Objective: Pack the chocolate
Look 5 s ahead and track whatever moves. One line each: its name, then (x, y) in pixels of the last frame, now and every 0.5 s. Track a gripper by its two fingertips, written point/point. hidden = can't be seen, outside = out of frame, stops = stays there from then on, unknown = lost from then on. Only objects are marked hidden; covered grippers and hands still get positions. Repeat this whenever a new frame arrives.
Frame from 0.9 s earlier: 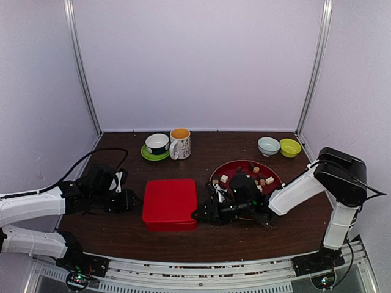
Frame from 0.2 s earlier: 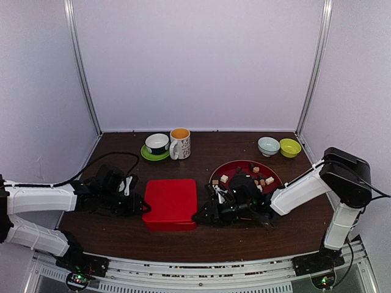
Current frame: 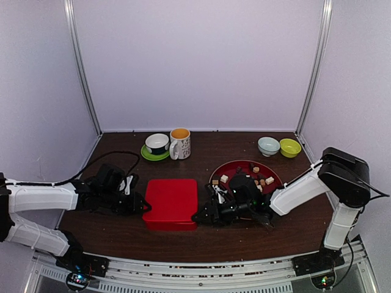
left gripper: (151, 209)/(151, 206) (151, 205)/(151, 203) (152, 202)/(152, 200) (149, 201)/(149, 198) (149, 197)/(149, 195) (154, 193)/(154, 191) (149, 178)/(149, 176) (152, 170)/(152, 167) (157, 174)/(157, 171) (157, 184)/(157, 182) (153, 194)/(153, 192)
right gripper: (192, 219)/(192, 217) (192, 218)/(192, 215) (191, 220)/(191, 218) (199, 198)/(199, 195) (198, 185)/(198, 183) (191, 182)/(191, 180) (196, 179)/(196, 177) (196, 180)/(196, 178) (192, 179)/(193, 177) (190, 184)/(191, 182) (188, 199)/(189, 197)

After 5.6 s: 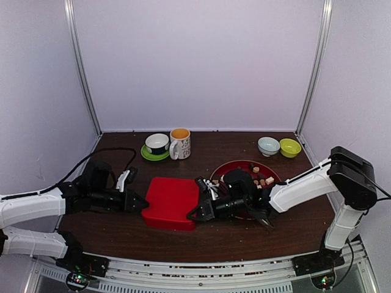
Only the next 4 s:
left gripper: (149, 205)/(149, 203) (142, 190)/(142, 187) (132, 182)/(132, 180) (121, 174)/(123, 170) (106, 173)/(108, 166) (96, 172)/(94, 169) (88, 164)/(85, 162) (96, 164)/(94, 162) (103, 165)/(101, 162)
right gripper: (186, 217)/(186, 215) (193, 206)/(193, 203) (204, 192)/(204, 189) (224, 176)/(225, 171) (266, 171)/(268, 160) (294, 178)/(298, 161) (294, 178)/(298, 162) (293, 174)/(297, 160) (292, 171)/(296, 159)

